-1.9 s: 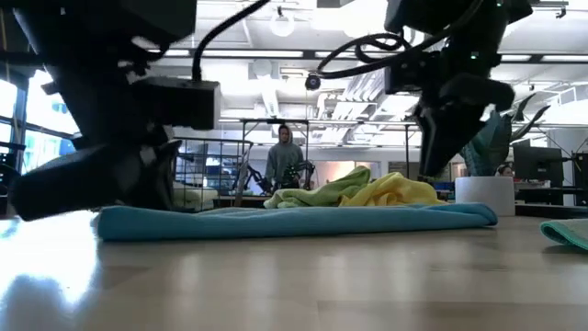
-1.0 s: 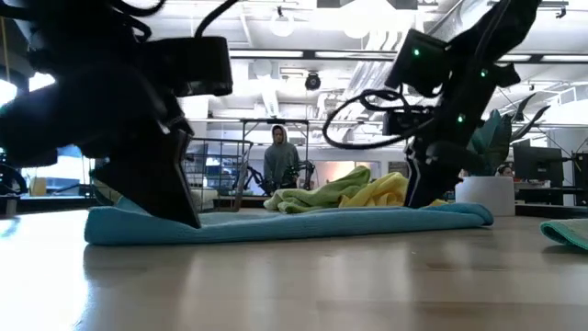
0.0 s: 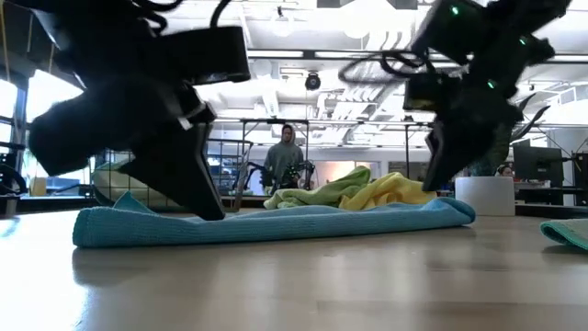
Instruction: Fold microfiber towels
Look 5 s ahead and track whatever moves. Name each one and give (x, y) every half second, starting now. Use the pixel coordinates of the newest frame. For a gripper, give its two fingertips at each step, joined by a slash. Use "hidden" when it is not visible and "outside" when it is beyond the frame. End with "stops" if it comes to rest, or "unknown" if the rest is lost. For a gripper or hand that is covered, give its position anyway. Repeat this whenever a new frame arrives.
blue microfiber towel: (270, 222) (279, 222) (288, 222) (288, 222) (288, 222) (296, 224) (296, 228) (296, 228) (298, 228) (304, 227) (310, 226)
robot's left gripper: (216, 203)/(216, 203) (190, 213)/(190, 213) (211, 187)/(211, 187) (242, 160)/(242, 160) (215, 190)/(215, 190) (185, 233)/(185, 233) (212, 232)/(212, 232) (212, 230)/(212, 230) (205, 232)/(205, 232) (225, 225)/(225, 225) (226, 224)/(226, 224)
robot's right gripper: (429, 193)/(425, 193) (454, 223)/(451, 221) (447, 209)/(443, 208) (434, 169)/(434, 173) (426, 163)/(426, 168) (421, 161)/(422, 166) (405, 154)/(408, 160) (489, 188)/(490, 186) (472, 183)/(480, 186) (453, 194)/(469, 205) (452, 216)/(468, 225)

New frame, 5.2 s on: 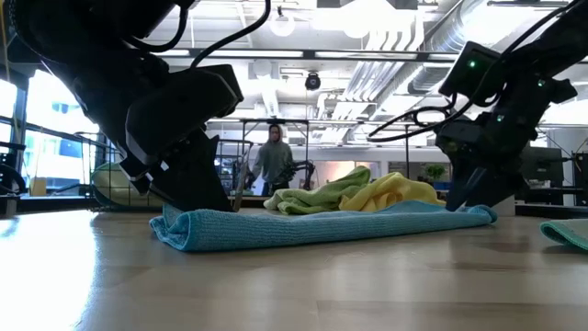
blue microfiber towel: (312, 225) (314, 225) (322, 225) (321, 221) (320, 217) (314, 214) (299, 211) (267, 206) (231, 200) (212, 205) (208, 208)
robot's left gripper: (226, 224)/(226, 224) (227, 224)/(227, 224) (239, 214)/(239, 214) (252, 164)/(252, 164) (243, 97)/(243, 97) (200, 62)/(200, 62) outside outside outside (39, 10)/(39, 10) (40, 14)/(40, 14)
robot's right gripper: (451, 215)/(466, 225) (460, 219)/(466, 223) (469, 218)/(469, 218) (453, 189)/(453, 189) (423, 203)/(423, 203) (367, 160)/(367, 160) (297, 164)/(297, 164) (239, 145)/(239, 145) (205, 107)/(205, 107) (185, 117)/(185, 117) (171, 126)/(172, 127)

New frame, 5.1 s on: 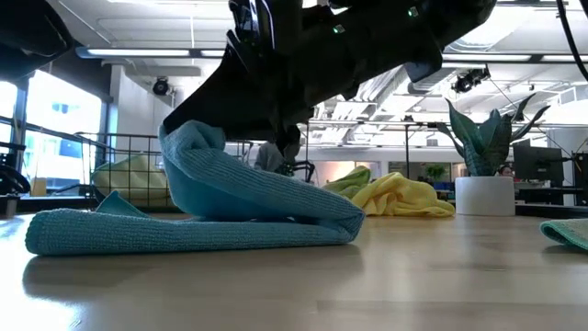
blue microfiber towel: (208, 208) (198, 216) (193, 221) (202, 221) (242, 220) (268, 219) (288, 218) stops
robot's left gripper: (43, 14)/(43, 14) (44, 14)/(44, 14) (46, 13)/(46, 13) (124, 151)/(124, 151) (176, 212)/(176, 212) (203, 190)/(204, 189) (150, 151)/(155, 135) (94, 175)/(110, 165) (131, 214)/(153, 196) (161, 214)/(182, 197) (155, 213)/(176, 191)
robot's right gripper: (170, 125)/(173, 129) (146, 81)/(166, 115) (163, 88)/(179, 122) (252, 212)/(259, 210) (309, 242)/(309, 232) (362, 179)/(357, 175) (419, 184)/(408, 176) (410, 142)/(406, 140) (388, 129)/(386, 137) (396, 143)/(396, 153) (396, 143)/(397, 153)

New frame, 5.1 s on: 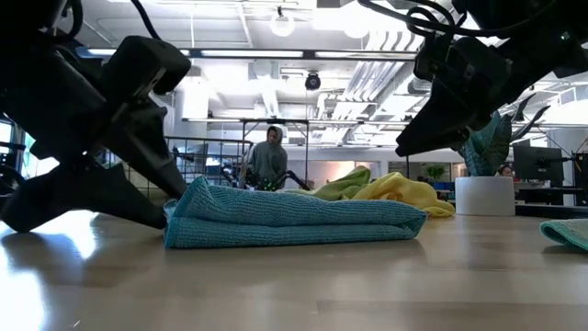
blue microfiber towel: (288, 218) (288, 218) (292, 218) (295, 217) (298, 217) (301, 199) (289, 139) (286, 114) (279, 95) (255, 137) (220, 154)
robot's left gripper: (157, 211)/(178, 189) (138, 228)/(178, 192) (171, 231)/(218, 189) (195, 230)/(229, 201) (218, 214)/(220, 212) (252, 157)/(253, 157) (271, 68)/(271, 68) (272, 52)/(272, 52) (266, 43)/(266, 42) (244, 98)/(244, 97) (181, 137)/(182, 137)

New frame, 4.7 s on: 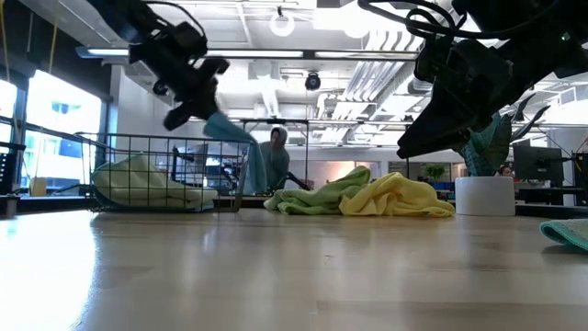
blue microfiber towel: (242, 148) (208, 158) (175, 167) (151, 170) (143, 168) (142, 168) (141, 170) (141, 164) (141, 176) stops
robot's left gripper: (222, 118)/(223, 118) (165, 137)/(166, 137) (141, 139)/(142, 139) (124, 136)/(124, 136) (127, 135)/(130, 136) (146, 114)/(157, 116) (128, 143)/(134, 146) (130, 160)/(134, 163) (152, 141)/(156, 142) (209, 86)/(212, 84) (242, 81)/(245, 78)

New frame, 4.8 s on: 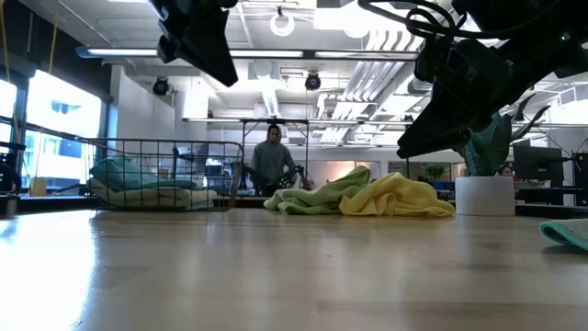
mint towel with teal edging: (568, 234) (568, 234) (568, 234) (560, 234) (514, 231) (513, 227) (517, 223) (534, 223) (505, 225) (486, 223) (467, 221)
robot's left gripper: (231, 74)/(234, 71) (279, 94)/(283, 90) (307, 96)/(312, 91) (306, 95)/(311, 90) (304, 92)/(309, 87) (306, 94)/(311, 89) (310, 100)/(315, 95) (311, 102)/(316, 98) (310, 103)/(315, 99) (310, 104)/(315, 101) (296, 140)/(289, 143)
robot's right gripper: (398, 145)/(398, 155) (397, 145)/(397, 154) (500, 144)/(495, 173) outside (441, 158)/(433, 159) outside (500, 202)/(487, 203) outside (550, 246)/(529, 241) (419, 226)/(408, 225) (477, 120)/(454, 142)

